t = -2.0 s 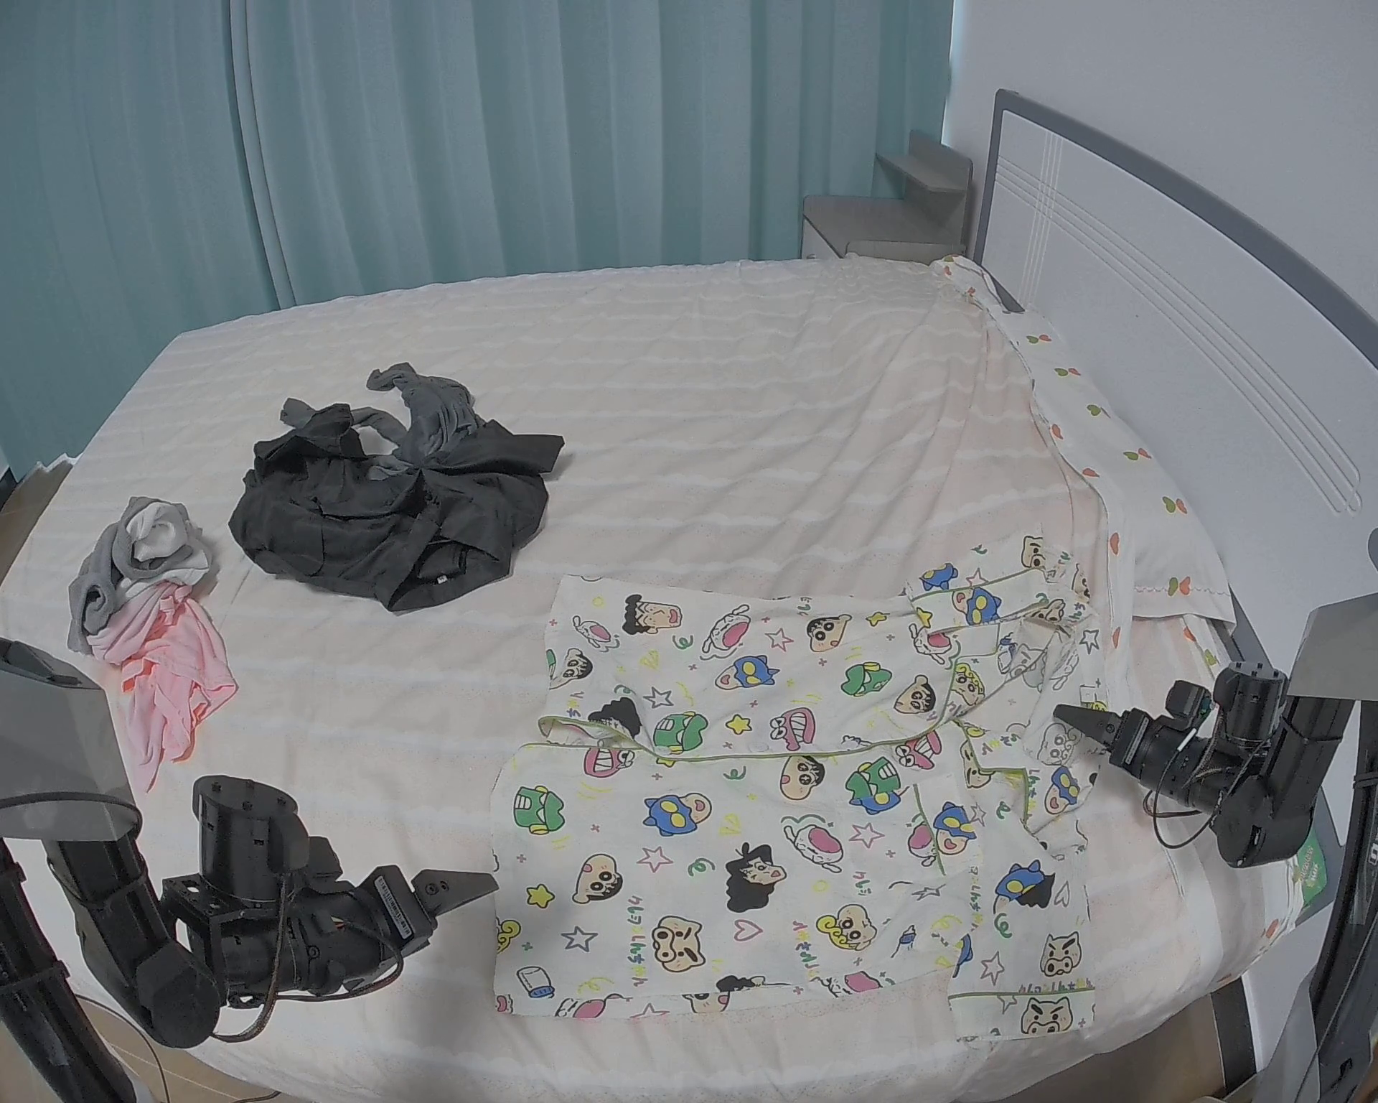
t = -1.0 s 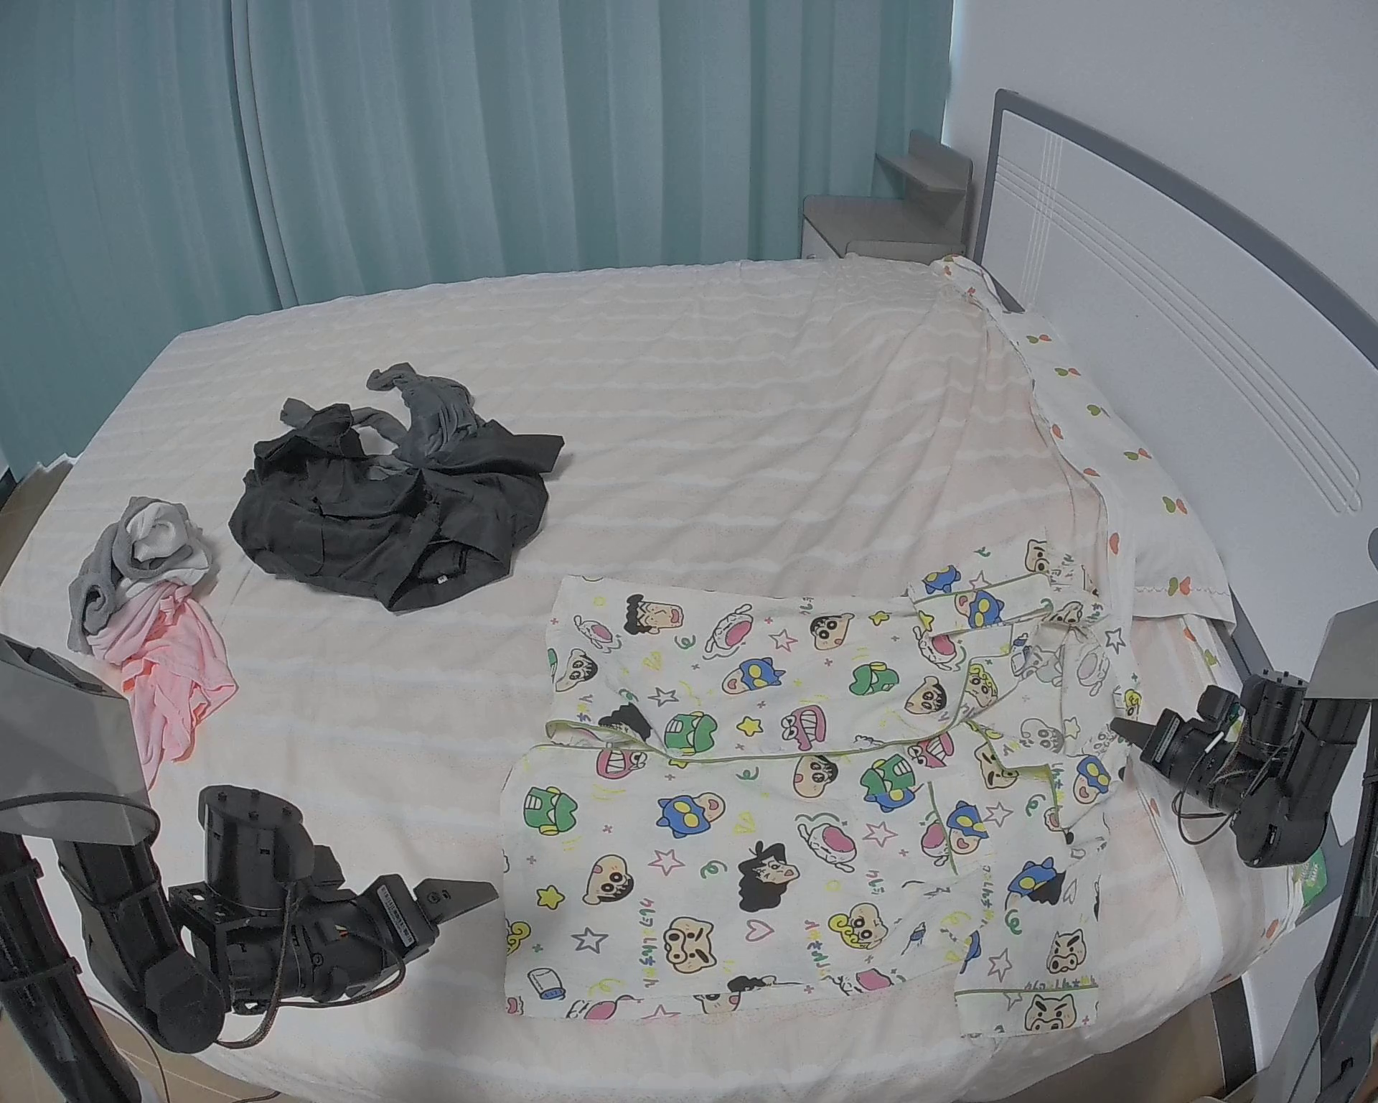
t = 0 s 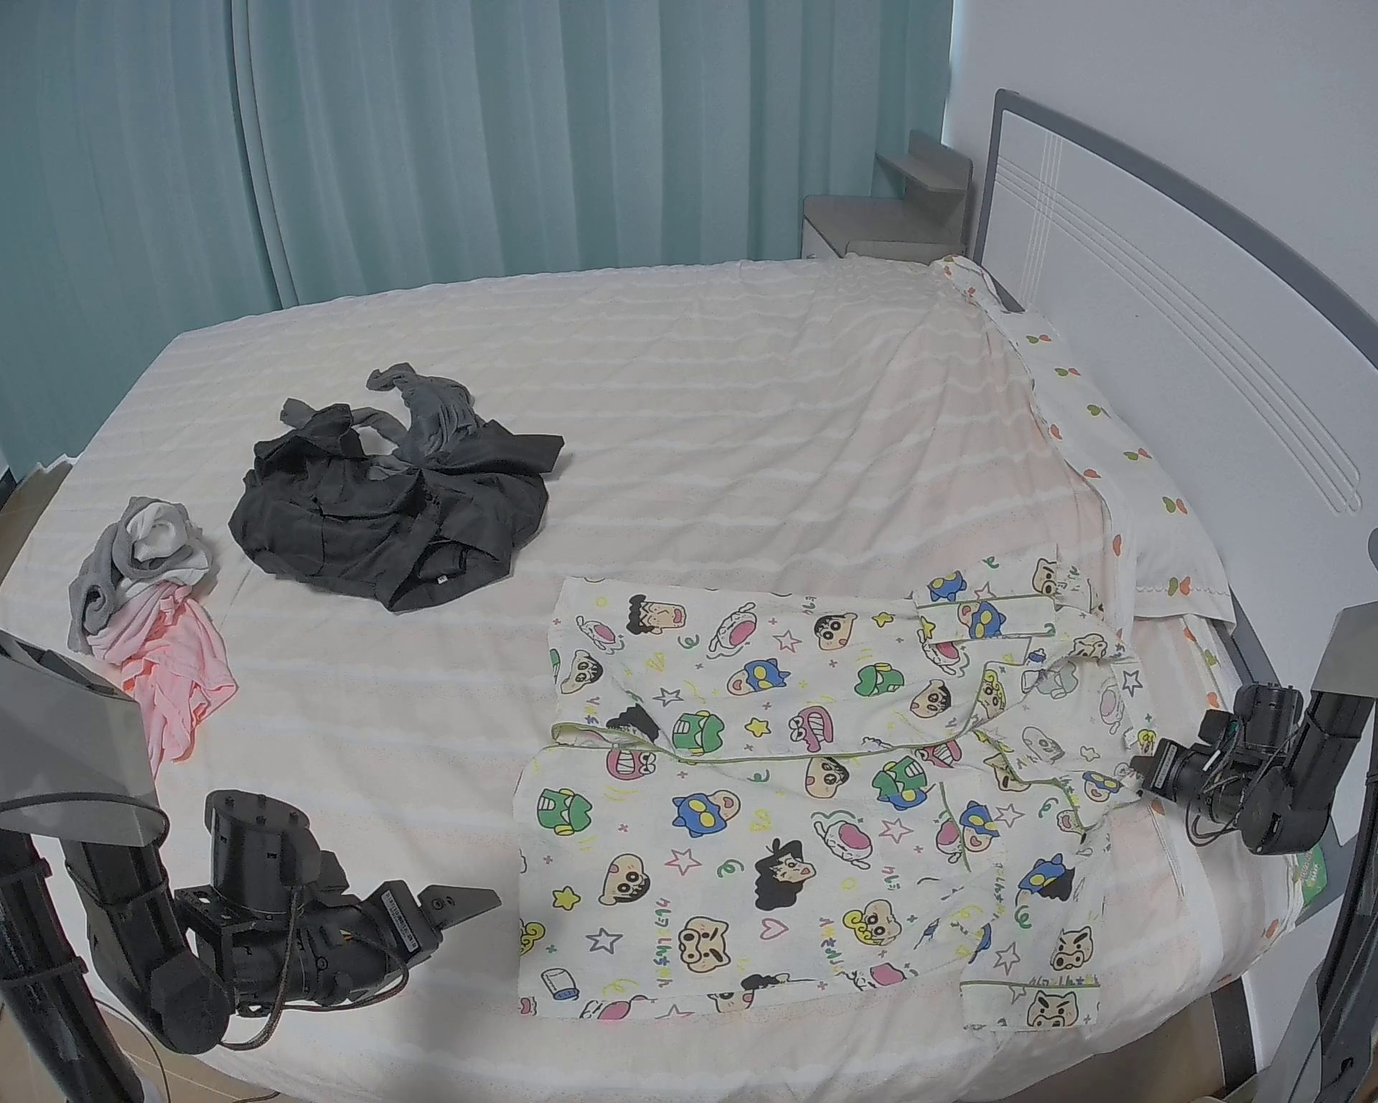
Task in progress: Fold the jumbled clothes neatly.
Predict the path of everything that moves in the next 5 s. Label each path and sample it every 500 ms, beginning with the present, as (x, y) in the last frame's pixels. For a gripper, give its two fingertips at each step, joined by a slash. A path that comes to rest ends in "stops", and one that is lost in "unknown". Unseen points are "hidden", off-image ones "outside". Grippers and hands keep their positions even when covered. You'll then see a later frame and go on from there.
white cartoon-print pajama shirt: (831, 797) (846, 797) (844, 797) (844, 797) (844, 797) (794, 797) (762, 816) (758, 862) stops
robot's left gripper: (426, 949)/(492, 898) (425, 942)/(491, 891) (428, 938)/(492, 888) (432, 926)/(492, 870) (450, 912)/(504, 851) (451, 912)/(506, 851) (436, 901)/(491, 840) stops
robot's right gripper: (1139, 756)/(1142, 757) (1151, 770)/(1154, 771) (1136, 769)/(1180, 777) (1160, 665)/(1216, 701) (1089, 626)/(1139, 678) (1072, 614)/(1112, 674) (1016, 641)/(1053, 702) (983, 615)/(1014, 683) (909, 632)/(947, 699) (902, 629)/(954, 687) (911, 634)/(968, 688)

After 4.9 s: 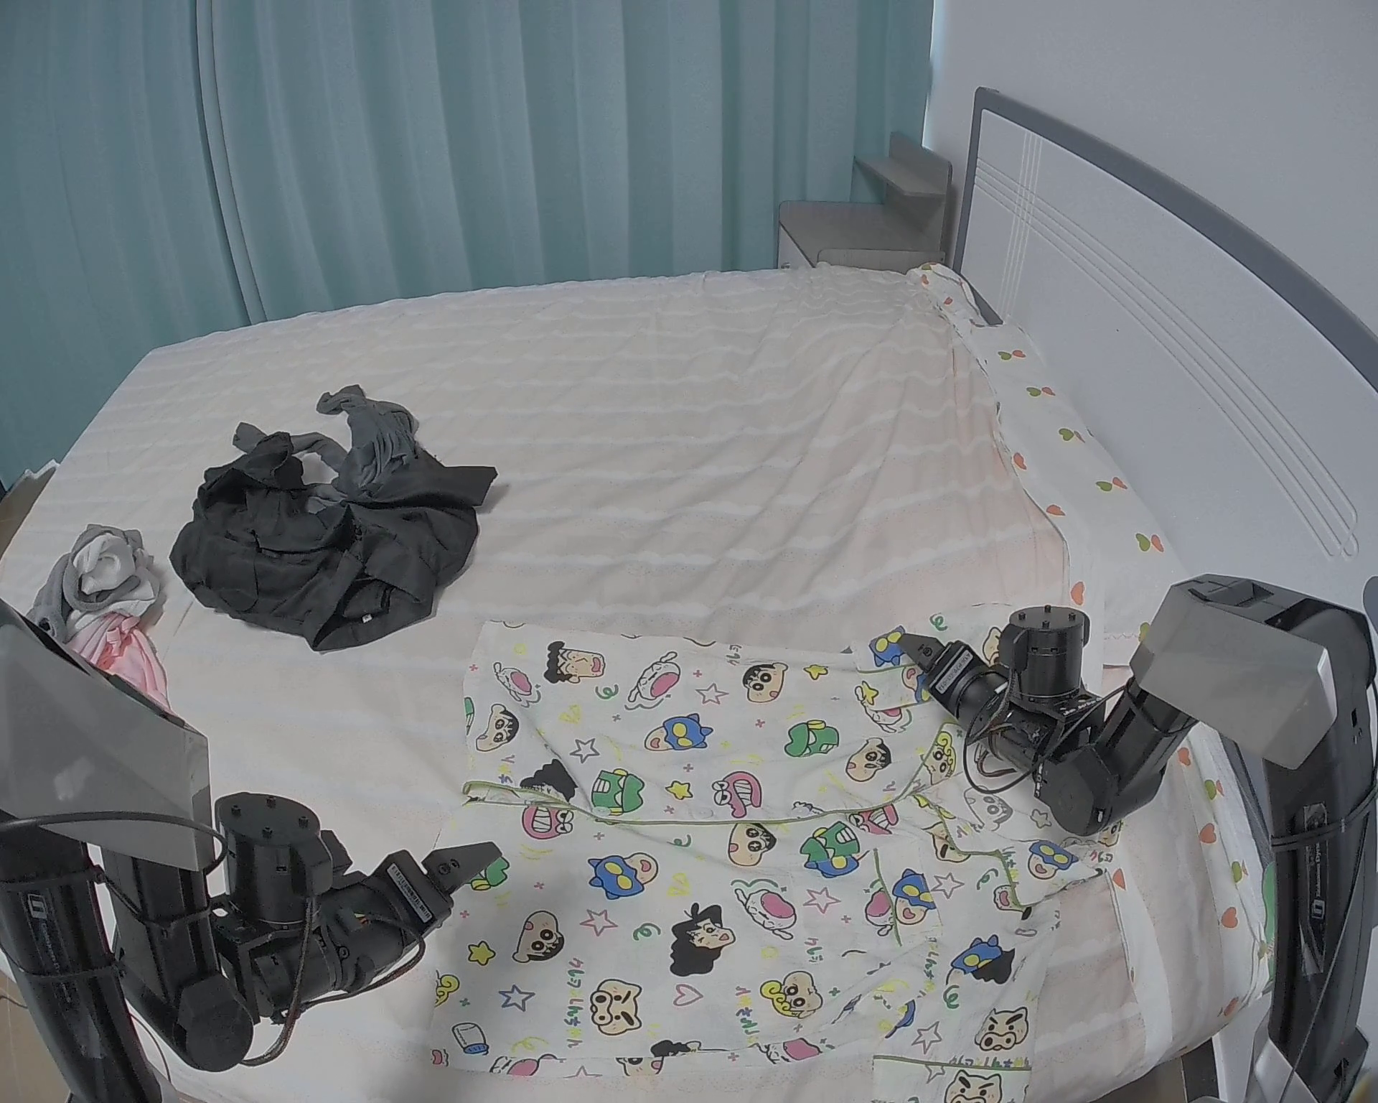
white cartoon-print pajama shirt: (758, 862) (758, 862) (758, 860) (763, 849) (766, 840) (767, 838) (767, 796) (762, 726) (758, 670) stops
robot's right gripper: (907, 633)/(963, 688) (916, 638)/(975, 691) (916, 603)/(974, 658) (903, 492)/(957, 552) (930, 476)/(978, 539) (977, 547)/(1025, 611) (1064, 687)/(1110, 736) (1063, 786)/(1108, 811) (1015, 797)/(1066, 806) (948, 802)/(1002, 806) (964, 821)/(978, 823)

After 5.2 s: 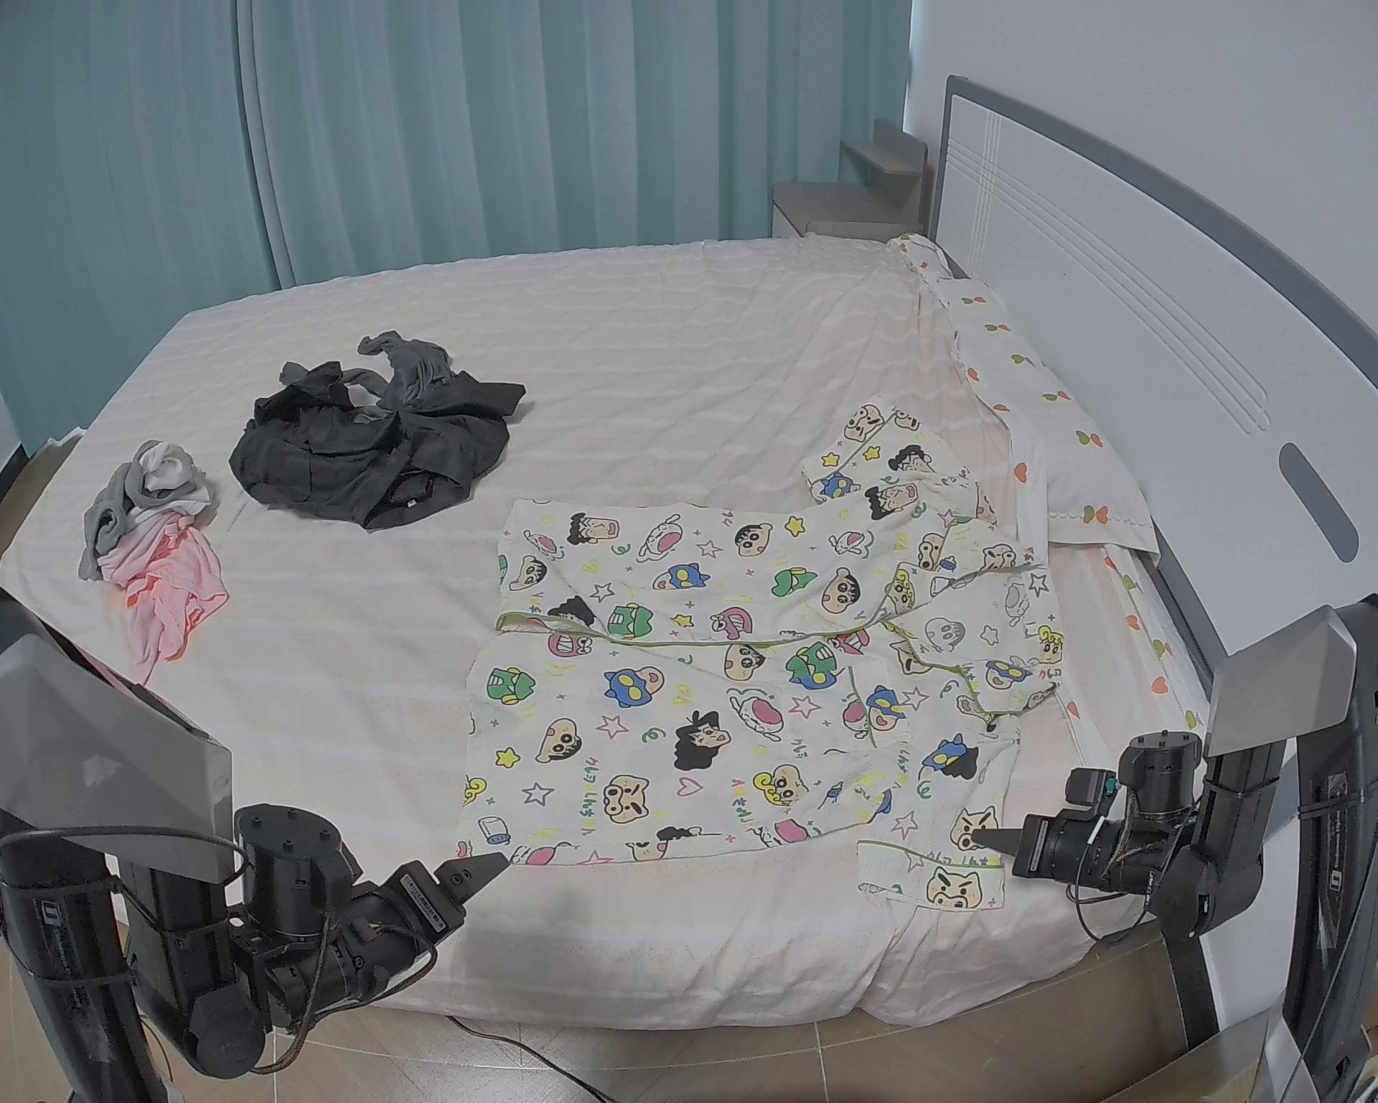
robot's left gripper: (436, 917)/(499, 861) (434, 917)/(497, 860) (434, 916)/(497, 859) (434, 916)/(497, 859) (433, 916)/(496, 859) (433, 916)/(496, 859) (425, 921)/(489, 865) (407, 890)/(469, 832) (441, 864)/(507, 809) (464, 839)/(534, 786) (505, 820)/(524, 808)
robot's right gripper: (976, 826)/(978, 826) (1007, 858)/(1009, 858) (1024, 870)/(1026, 871) (986, 852)/(1035, 853) (943, 848)/(996, 845) (985, 866)/(987, 866) (1012, 883)/(1014, 883) (1011, 905)/(1060, 907) (1062, 846)/(1101, 862) (1076, 822)/(1109, 842) (1068, 831)/(1104, 844)

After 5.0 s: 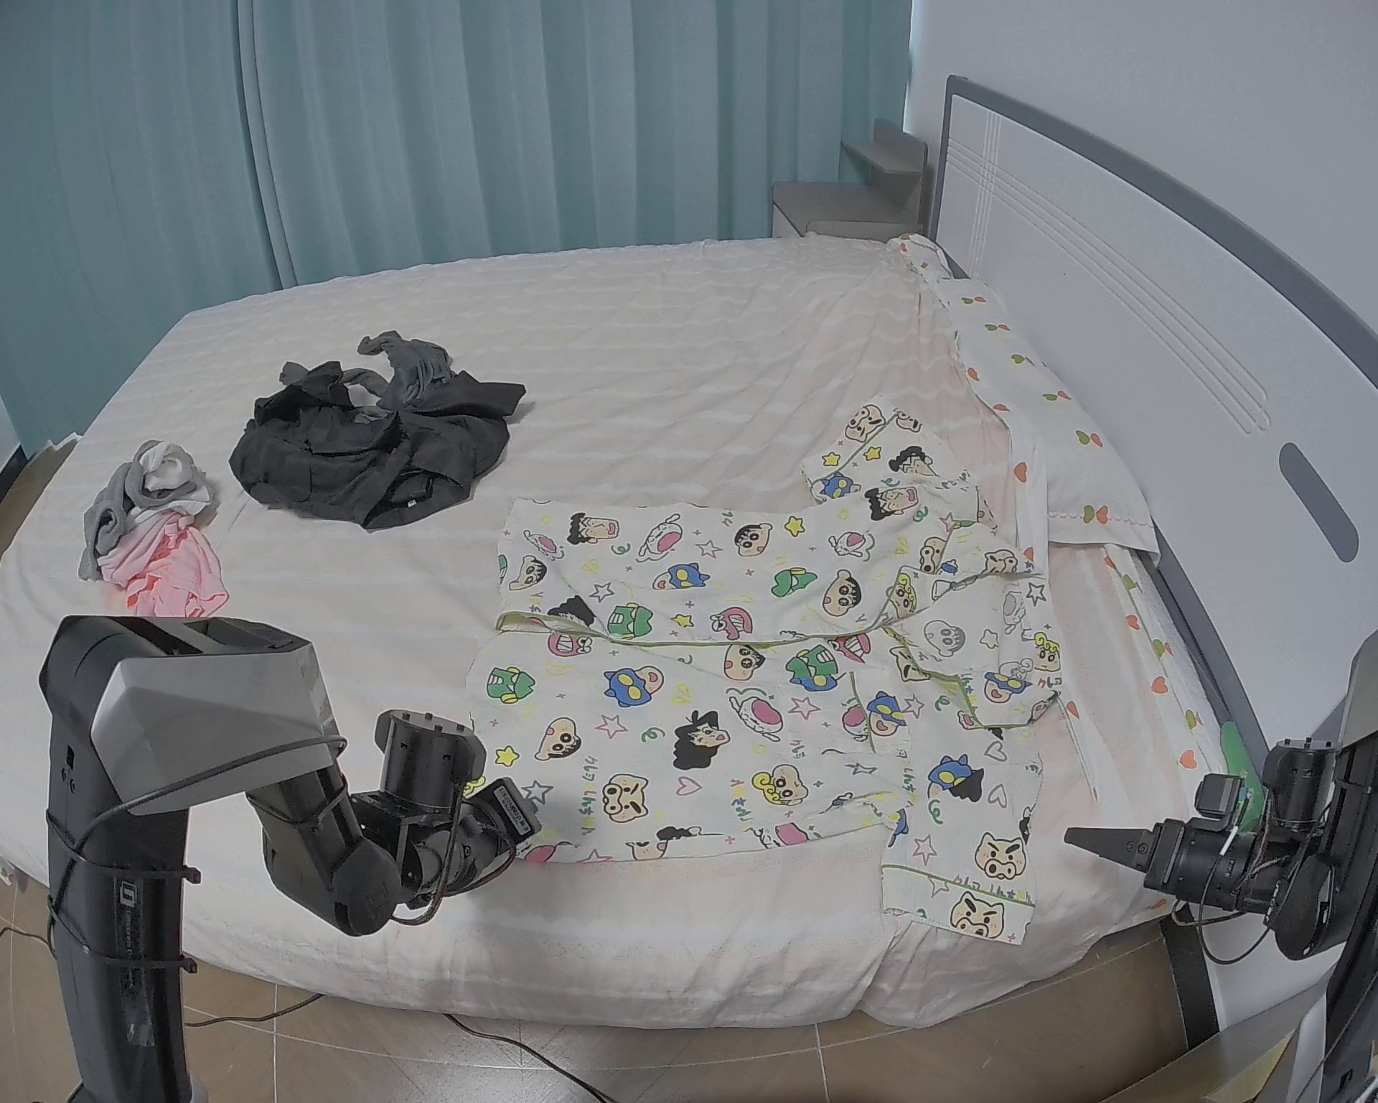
white cartoon-print pajama shirt: (764, 670) (760, 670) (756, 670) (754, 670) (754, 670) (754, 670) (751, 674) (748, 686) (745, 703) (745, 717) (745, 730)
robot's left gripper: (505, 820)/(524, 808) (495, 822)/(499, 819) (483, 822)/(488, 819) (479, 821)/(484, 818) (479, 821)/(483, 818) (479, 821)/(484, 818) (475, 832)/(479, 829) (468, 854)/(473, 852) (457, 881)/(462, 878) (452, 915)/(457, 912) (466, 863)/(470, 861)
robot's right gripper: (1068, 831)/(1104, 844) (1055, 838)/(1098, 842) (996, 834)/(1043, 830) (974, 837)/(1023, 833) (994, 825)/(1043, 825) (949, 827)/(1006, 823) (978, 836)/(981, 836) (982, 874)/(985, 874) (990, 906)/(992, 906) (993, 940)/(995, 939) (998, 911)/(1000, 910)

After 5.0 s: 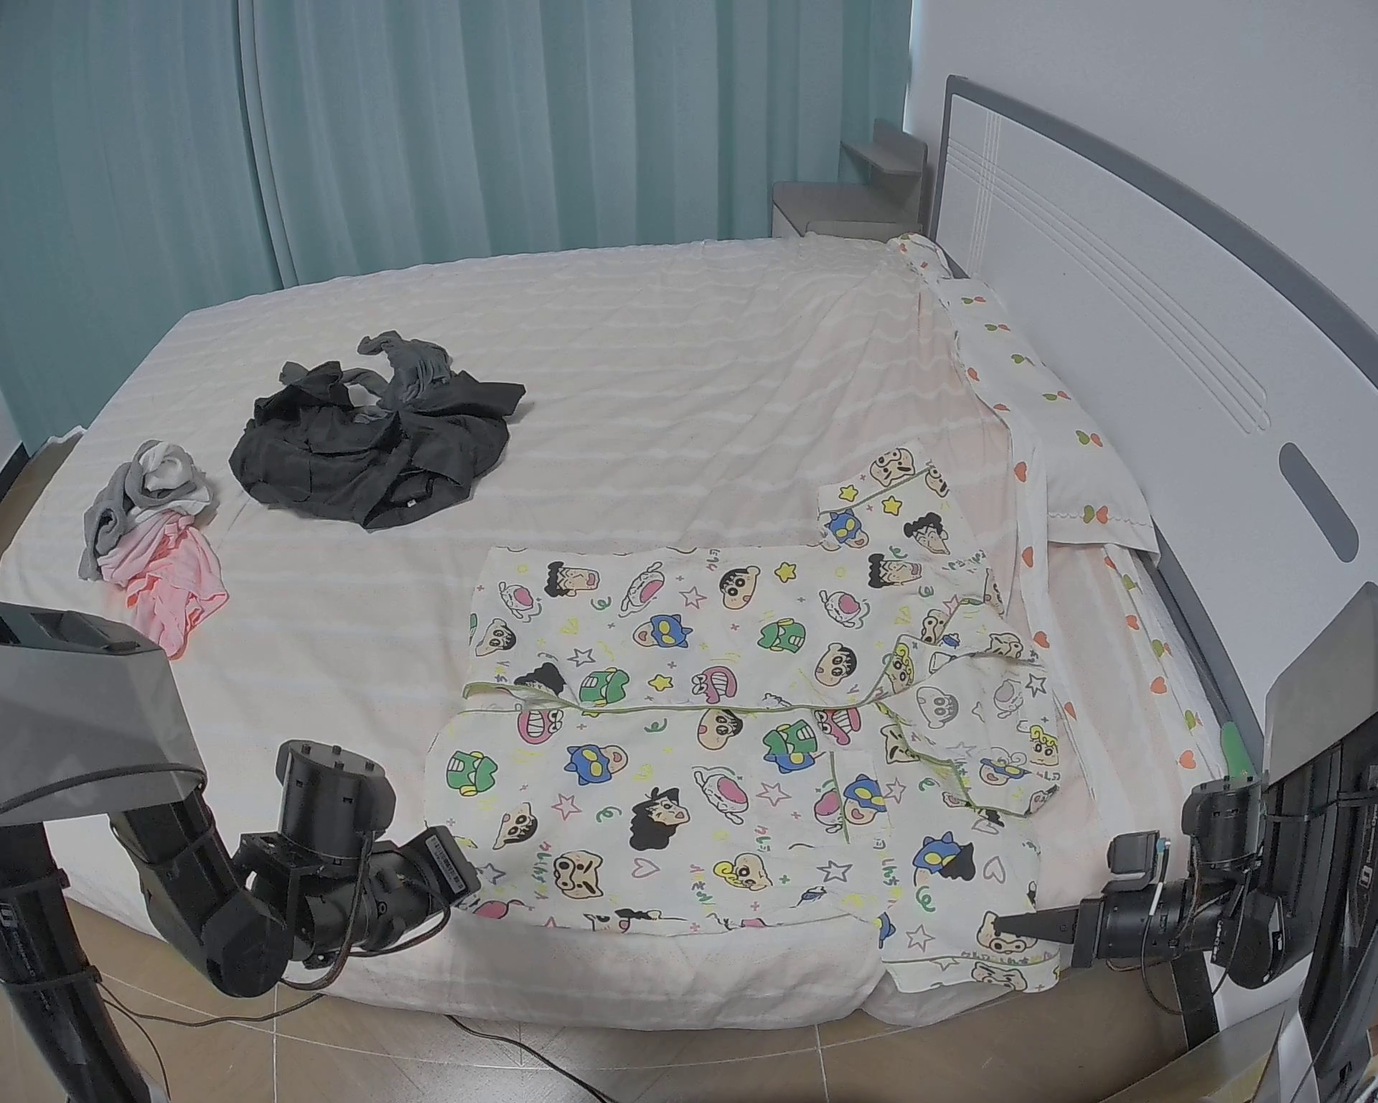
white cartoon-print pajama shirt: (745, 730) (756, 707) (765, 673) (766, 665) stops
robot's left gripper: (466, 863)/(470, 861) (470, 784)/(475, 781) (469, 732)/(473, 729) (485, 710)/(489, 706) (498, 699)/(505, 692) (427, 681)/(479, 605) (402, 713)/(453, 633) (381, 766)/(426, 686) (405, 795)/(439, 710) (392, 802)/(418, 712) (381, 797)/(405, 709)
robot's right gripper: (998, 911)/(1000, 910) (1006, 801)/(1007, 801) (1021, 721)/(1022, 721) (1014, 693)/(1015, 694) (1005, 681)/(1006, 682) (1003, 674)/(1004, 675) (1001, 676)/(1003, 679) (1009, 653)/(1038, 685) (1094, 621)/(1121, 665) (935, 624)/(969, 685) (762, 644)/(813, 710)

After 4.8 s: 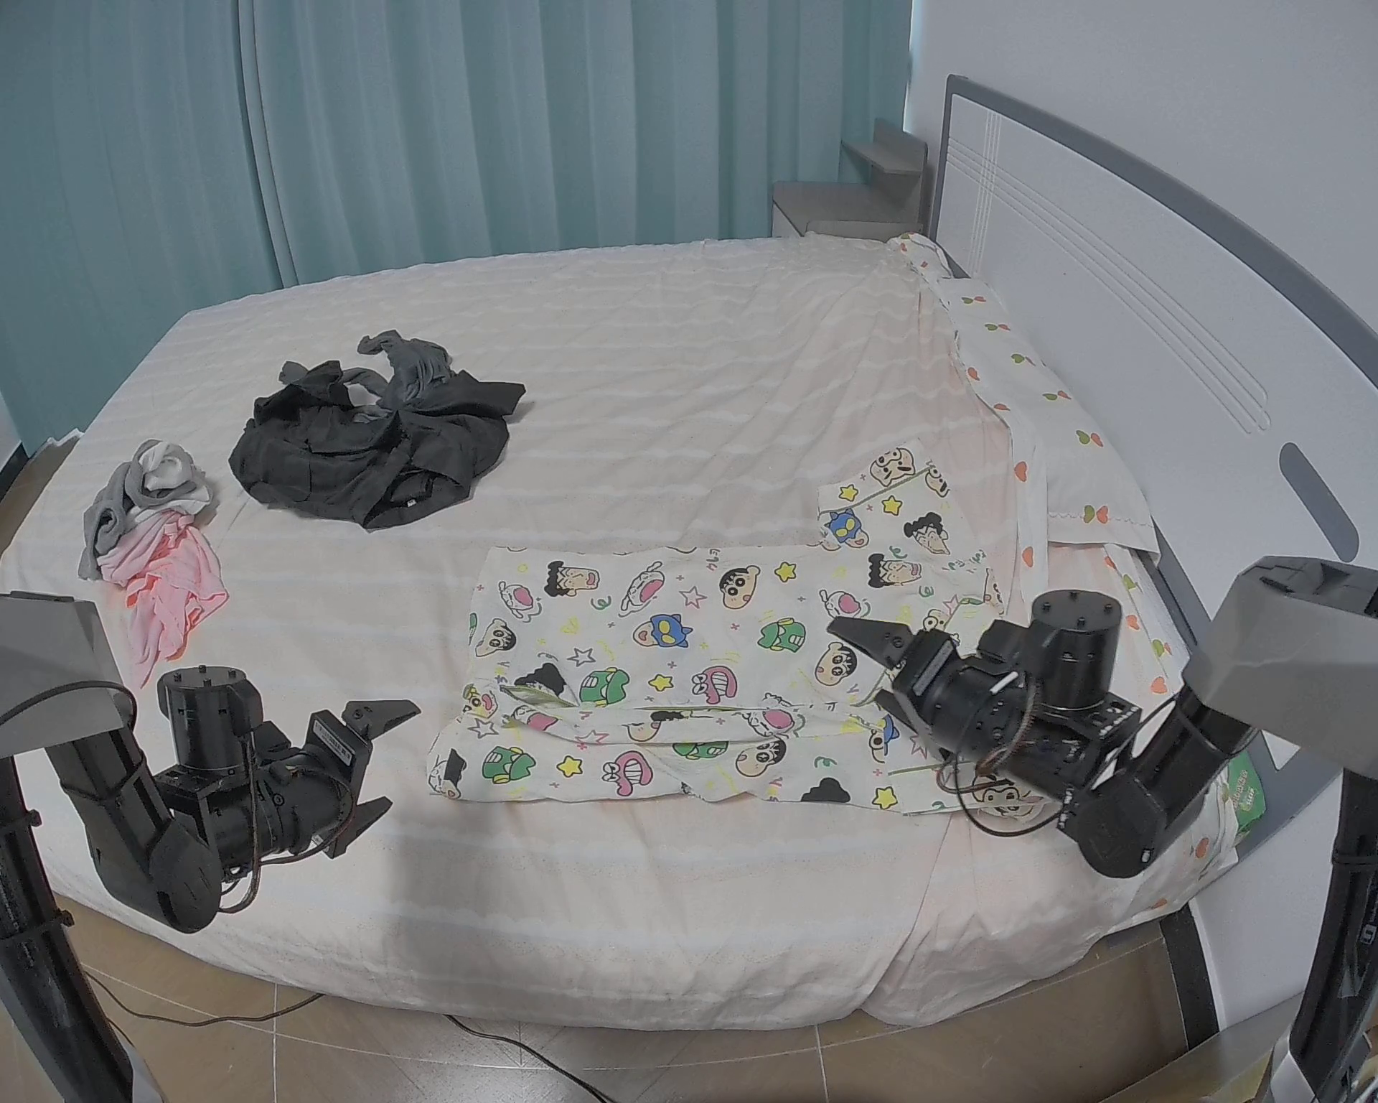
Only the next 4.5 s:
white cartoon-print pajama shirt: (764, 661) (764, 661) (764, 661) (764, 661) (764, 661) (764, 663) (765, 690) (766, 716) (767, 741) (767, 741)
robot's left gripper: (382, 794)/(406, 706) (382, 801)/(407, 715) (383, 804)/(408, 717) (381, 806)/(409, 721) (410, 815)/(446, 732) (430, 822)/(469, 738) (440, 836)/(482, 754) (460, 848)/(507, 769) (492, 839)/(547, 763) (479, 752)/(531, 675)
robot's right gripper: (819, 616)/(864, 685) (699, 693)/(759, 752) (692, 686)/(758, 738) (706, 677)/(775, 731) (803, 668)/(867, 734) (887, 649)/(933, 715) (877, 695)/(926, 756) (867, 707)/(917, 767) (855, 723)/(908, 780) (854, 725)/(907, 782)

